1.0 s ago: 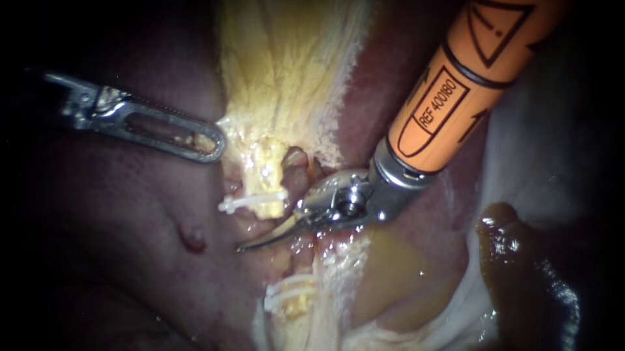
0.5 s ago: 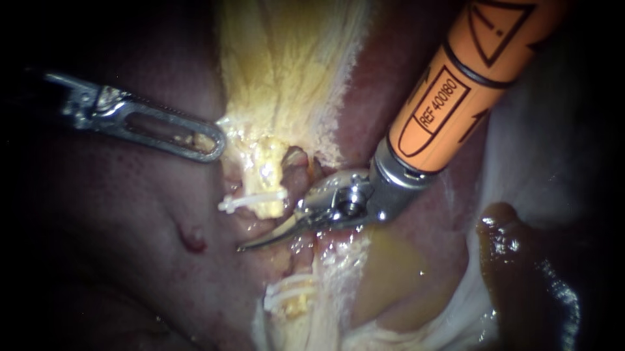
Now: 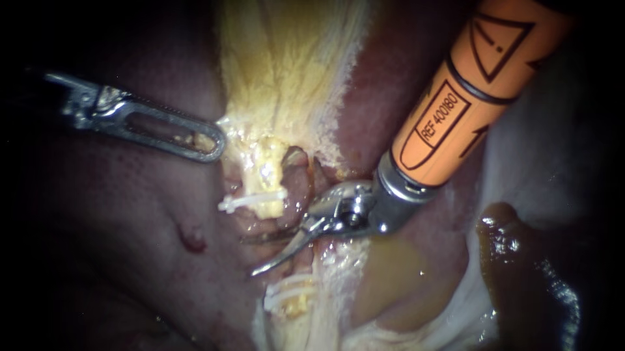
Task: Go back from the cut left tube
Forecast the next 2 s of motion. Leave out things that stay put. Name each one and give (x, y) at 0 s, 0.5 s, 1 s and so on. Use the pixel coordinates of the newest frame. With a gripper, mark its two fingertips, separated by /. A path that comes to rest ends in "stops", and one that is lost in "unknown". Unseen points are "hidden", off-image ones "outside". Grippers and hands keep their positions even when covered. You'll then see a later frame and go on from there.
left gripper: (224, 142)/(221, 148) (224, 142)/(221, 148) (223, 142)/(220, 148) (223, 142)/(220, 148) (251, 147)/(248, 153)
right gripper: (240, 241)/(252, 274) (239, 242)/(249, 276) (310, 212)/(320, 261) (383, 175)/(389, 234) (394, 172)/(402, 231)

